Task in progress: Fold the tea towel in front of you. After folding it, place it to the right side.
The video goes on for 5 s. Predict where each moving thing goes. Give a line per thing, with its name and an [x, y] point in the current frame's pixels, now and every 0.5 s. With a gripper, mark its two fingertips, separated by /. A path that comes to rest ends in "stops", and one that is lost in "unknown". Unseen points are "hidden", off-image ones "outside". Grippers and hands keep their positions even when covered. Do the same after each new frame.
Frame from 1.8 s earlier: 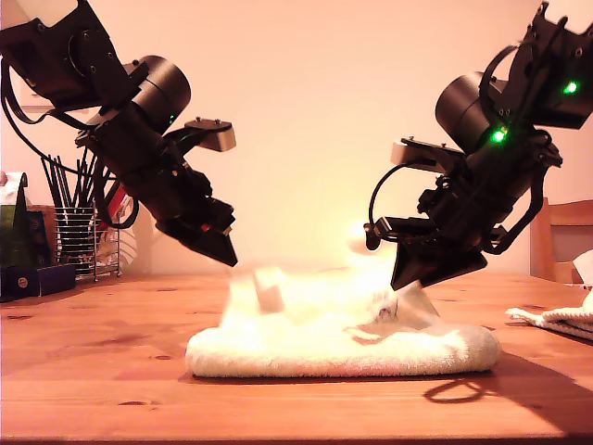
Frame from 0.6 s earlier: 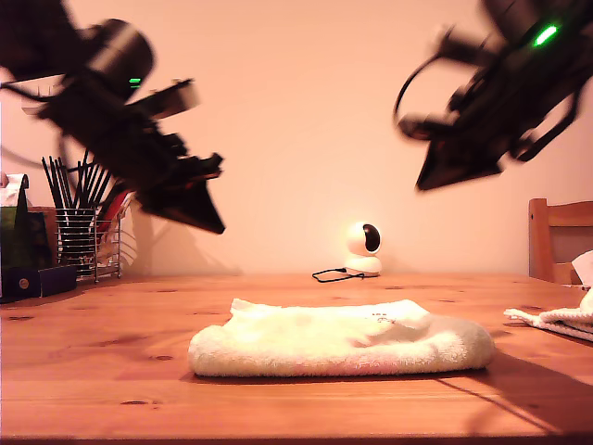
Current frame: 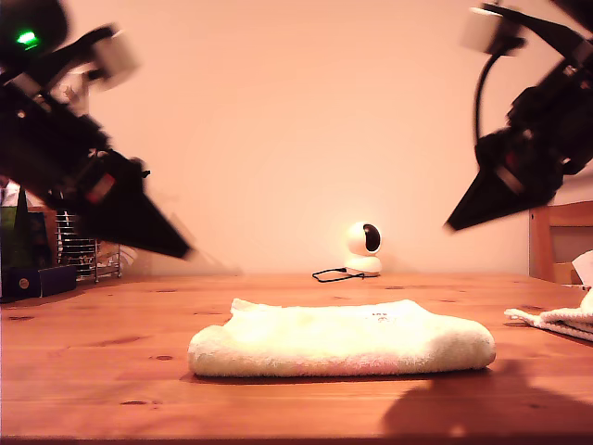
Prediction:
cream and pink tea towel: [340, 341] [340, 341] [340, 341] [340, 341] [340, 341] [335, 342] [322, 346] [314, 361] [316, 367] [320, 348] [319, 356]
robot's left gripper: [187, 252]/[187, 252] [219, 283]/[220, 309] [228, 339]/[224, 382] [242, 341]/[241, 381] [231, 361]/[231, 363] [216, 367]/[216, 368] [182, 384]/[182, 385] [138, 354]/[138, 354] [129, 366]/[129, 365] [168, 300]/[168, 300] [194, 337]/[195, 337]
robot's right gripper: [450, 229]/[450, 228] [433, 300]/[424, 272] [442, 354]/[424, 317] [438, 384]/[419, 345] [454, 374]/[440, 345] [455, 374]/[454, 372] [460, 386]/[459, 384] [480, 344]/[479, 343] [457, 305]/[456, 305] [444, 286]/[444, 286] [430, 330]/[431, 329]

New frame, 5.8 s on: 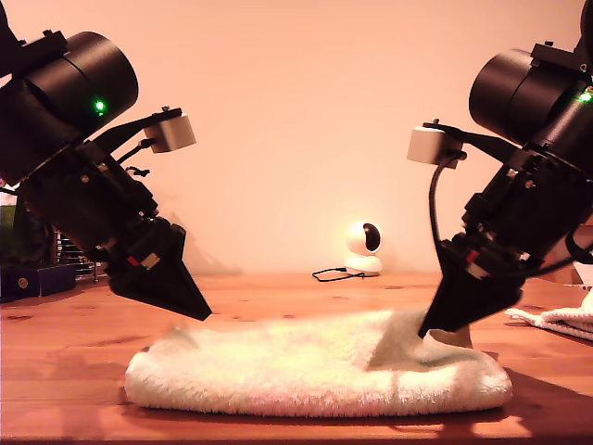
cream and pink tea towel: [319, 368] [319, 370] [319, 370] [319, 370] [319, 370] [319, 370] [335, 373] [345, 374] [353, 374] [359, 375] [359, 375]
robot's left gripper: [200, 310]/[206, 315] [197, 300]/[205, 304] [243, 282]/[243, 282] [262, 333]/[262, 333] [278, 356]/[278, 356] [278, 355]/[279, 355] [274, 357]/[275, 357] [271, 358]/[272, 358] [267, 383]/[267, 383] stops
robot's right gripper: [423, 342]/[427, 336] [421, 318]/[432, 309] [388, 225]/[394, 228] [387, 243]/[387, 243] [434, 326]/[435, 327] [417, 318]/[418, 318] [452, 378]/[453, 378] [442, 341]/[459, 344] [453, 340]/[490, 344] [476, 345]/[519, 345] [469, 377]/[512, 379]

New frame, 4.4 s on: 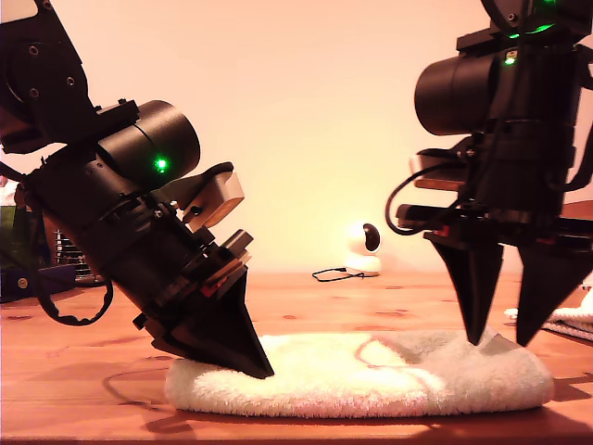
cream and pink tea towel: [359, 375] [359, 375] [358, 367] [356, 355] [354, 343] [326, 345] [300, 346] [280, 343] [249, 345] [219, 352] [203, 361]
robot's left gripper: [270, 383]/[270, 383] [270, 383]/[271, 382] [270, 382]/[271, 382] [270, 382]/[271, 382] [277, 379]/[277, 379] [283, 371]/[284, 370] [281, 374]/[282, 374] [276, 360]/[276, 360] [241, 283]/[241, 283] [116, 305]/[116, 304] [30, 344]/[30, 344]
robot's right gripper: [475, 345]/[517, 346] [468, 378]/[511, 380] [461, 380]/[503, 384] [456, 379]/[462, 380] [430, 289]/[435, 290] [349, 271]/[354, 273] [292, 254]/[297, 257] [265, 248]/[270, 251] [261, 246]/[266, 249] [226, 273]/[232, 276] [207, 271]/[212, 274]

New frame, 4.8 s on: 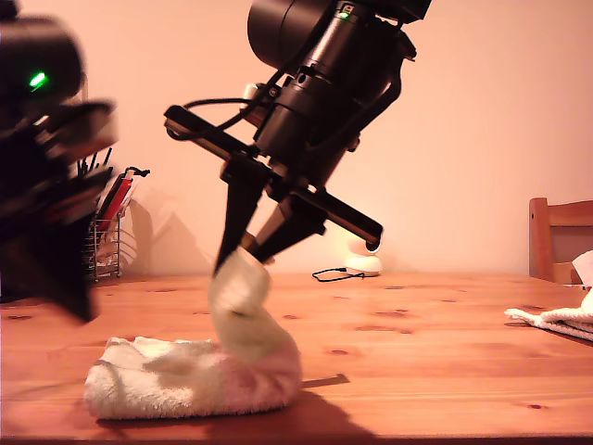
cream and pink tea towel: [213, 358] [188, 366] [162, 374] [137, 382] [137, 382] [137, 382] [165, 382] [314, 337] [332, 337] stops
robot's left gripper: [88, 320]/[89, 320] [18, 338]/[18, 338] [25, 307]/[26, 307] [41, 287]/[41, 287] [40, 288]/[41, 288] [42, 286]/[42, 285] [60, 274]/[61, 274] [123, 241]/[123, 241] [201, 292]/[201, 292] [260, 295]/[261, 295] [271, 294]/[272, 294]
robot's right gripper: [215, 280]/[220, 283] [191, 312]/[196, 315] [110, 335]/[140, 354] [55, 250]/[88, 280] [158, 304]/[159, 305] [140, 328]/[142, 329] [176, 379]/[177, 379] [320, 341]/[320, 341] [314, 328]/[331, 334] [315, 289]/[350, 308] [369, 307]/[407, 322]

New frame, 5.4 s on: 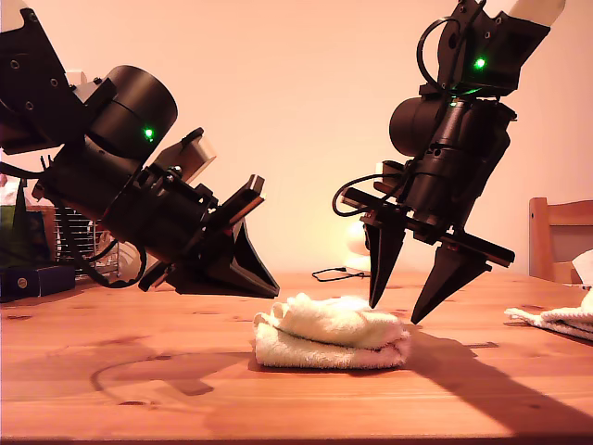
cream and pink tea towel: [332, 335] [332, 335] [332, 335] [328, 336] [326, 332] [335, 322] [345, 312] [385, 287] [450, 261] [522, 257] [573, 271]
robot's left gripper: [278, 293]/[279, 293] [284, 306]/[284, 306] [291, 331]/[291, 330] [290, 335]/[291, 335] [290, 337]/[291, 336] [275, 329]/[276, 329] [277, 252]/[278, 252] [272, 256]/[273, 256] [269, 263]/[270, 263] [267, 269]/[267, 269] [267, 269]/[267, 269]
robot's right gripper: [373, 310]/[411, 324] [370, 307]/[407, 321] [368, 319]/[406, 332] [358, 333]/[394, 349] [349, 336]/[357, 341] [340, 331]/[345, 334] [357, 306]/[362, 310] [405, 274]/[410, 277] [456, 209]/[461, 212] [534, 214]/[539, 217] outside

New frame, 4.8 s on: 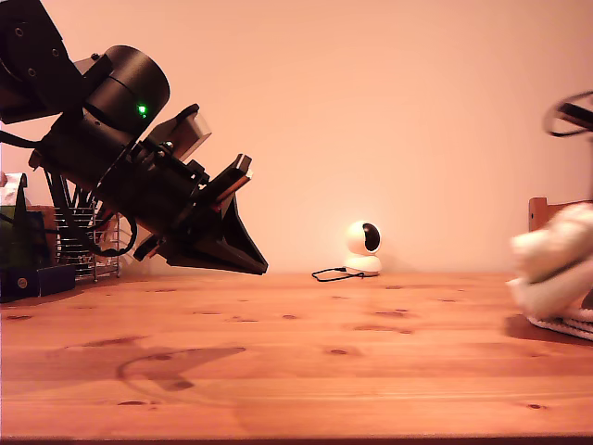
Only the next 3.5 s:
cream and pink tea towel: [566, 261] [584, 286] [591, 296] stops
robot's left gripper: [267, 269]/[267, 269] [267, 268]/[267, 268] [268, 265]/[268, 265] [271, 264]/[272, 263] [272, 228]/[272, 227] [242, 81]/[243, 80] [205, 6]/[206, 5] outside
robot's right gripper: outside outside outside outside [572, 122]/[585, 125] [465, 12]/[465, 12] outside outside

